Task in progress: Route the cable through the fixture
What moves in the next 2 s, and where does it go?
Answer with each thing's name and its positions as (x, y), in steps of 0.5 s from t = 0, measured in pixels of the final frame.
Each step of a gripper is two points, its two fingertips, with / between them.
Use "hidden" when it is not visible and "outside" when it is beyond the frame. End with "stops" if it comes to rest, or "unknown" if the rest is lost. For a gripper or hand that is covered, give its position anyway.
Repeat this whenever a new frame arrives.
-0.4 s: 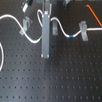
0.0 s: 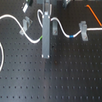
robot gripper: (48, 21)/(48, 19) (51, 21)/(51, 19) (52, 22)/(52, 20) (51, 22)/(51, 21) (49, 23)/(49, 21)

